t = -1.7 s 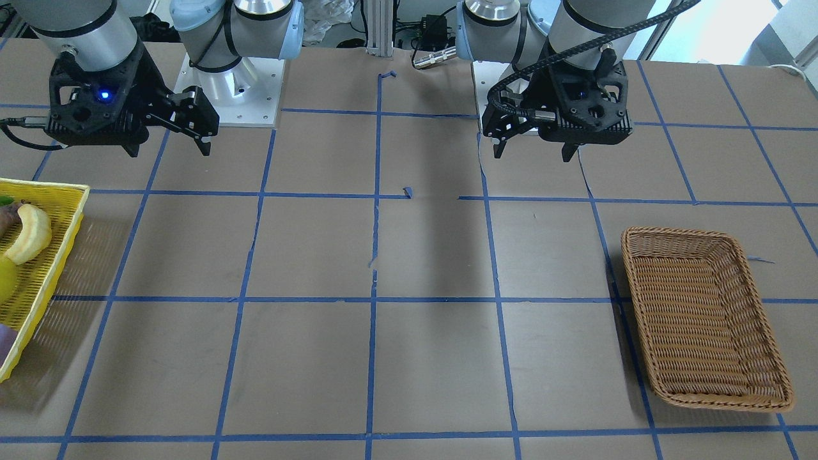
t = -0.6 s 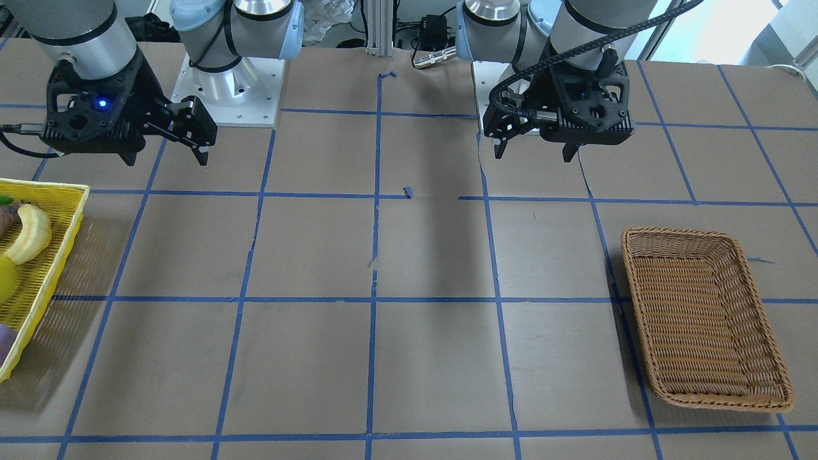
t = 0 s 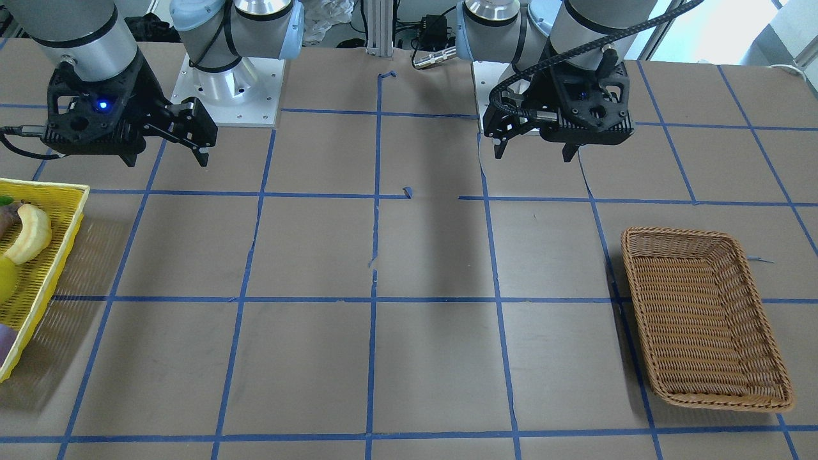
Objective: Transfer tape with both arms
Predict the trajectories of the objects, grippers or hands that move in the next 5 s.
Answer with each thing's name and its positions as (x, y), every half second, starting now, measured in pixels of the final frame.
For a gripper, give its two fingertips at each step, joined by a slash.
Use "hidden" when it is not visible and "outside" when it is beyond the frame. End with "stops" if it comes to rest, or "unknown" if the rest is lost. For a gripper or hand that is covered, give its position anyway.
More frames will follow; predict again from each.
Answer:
robot's right gripper: (204, 163)/(138, 163) (203, 163)/(137, 163) (203, 162)/(137, 163) (202, 162)/(137, 162) (202, 161)/(137, 161) (202, 161)/(137, 161) (207, 160)/(142, 161) (208, 159)/(143, 160) (158, 172)/(92, 176) (31, 198)/outside outside

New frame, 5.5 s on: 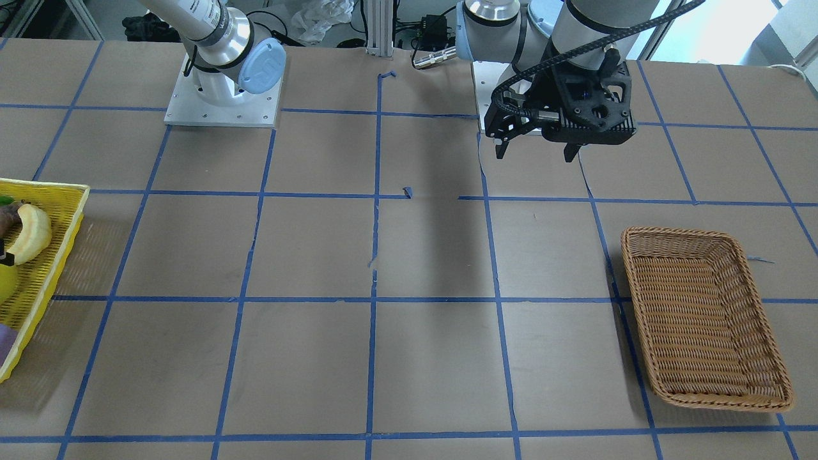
yellow tape roll: (3, 279) hidden hidden hidden hidden hidden (322, 311) (365, 313) (374, 313) stops
robot's left gripper: (563, 157)/(501, 155) (563, 157)/(501, 155) (563, 158)/(502, 155) (563, 158)/(501, 155) (563, 157)/(501, 155) (563, 158)/(501, 155) (563, 158)/(501, 155) (564, 158)/(502, 155) (563, 158)/(502, 155) (531, 198)/(475, 199) (452, 248)/(410, 268)
robot's right gripper: (12, 264)/outside (25, 263)/outside (2, 262)/outside outside (108, 268)/(94, 270) (275, 280)/(262, 281) (367, 305)/(356, 305) (400, 307)/(388, 307) (418, 299)/(380, 299) (359, 284)/(305, 283) (245, 230)/(184, 232)

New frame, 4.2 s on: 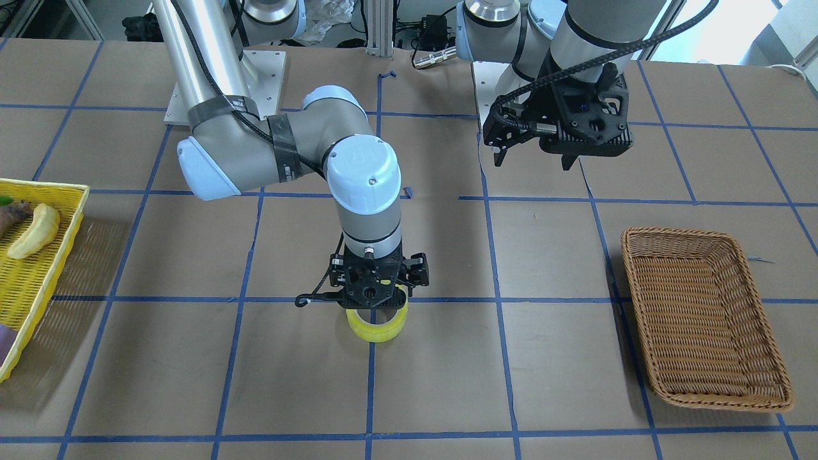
yellow tape roll: (377, 313) (377, 312) (377, 311) (381, 310) (388, 310) (419, 306) (534, 296) (637, 298) (701, 302) (691, 309) (690, 309)
robot's left gripper: (558, 167)/(497, 163) (492, 233)/(444, 246) (427, 258)/(388, 282) (414, 278)/(379, 302) (399, 294)/(386, 302) (442, 295)/(431, 299) (602, 276)/(589, 276) (709, 288)/(696, 284) (733, 311)/(721, 308) (732, 310)/(701, 302) (732, 277)/(679, 262)
robot's right gripper: (404, 291)/(354, 291) (299, 263)/(241, 262) (219, 203)/(156, 205) (213, 187)/(150, 186) (229, 185)/(167, 182) (224, 193)/(158, 190) (229, 188)/(164, 185) (233, 177)/(169, 174) stops

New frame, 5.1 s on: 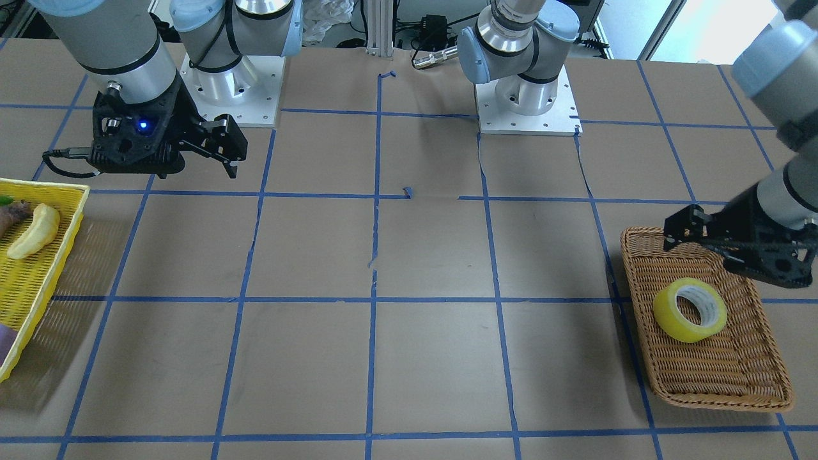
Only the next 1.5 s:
robot's left gripper: (722, 264)/(667, 249) (624, 191)/(562, 184) (553, 150)/(490, 149) (538, 149)/(476, 146)

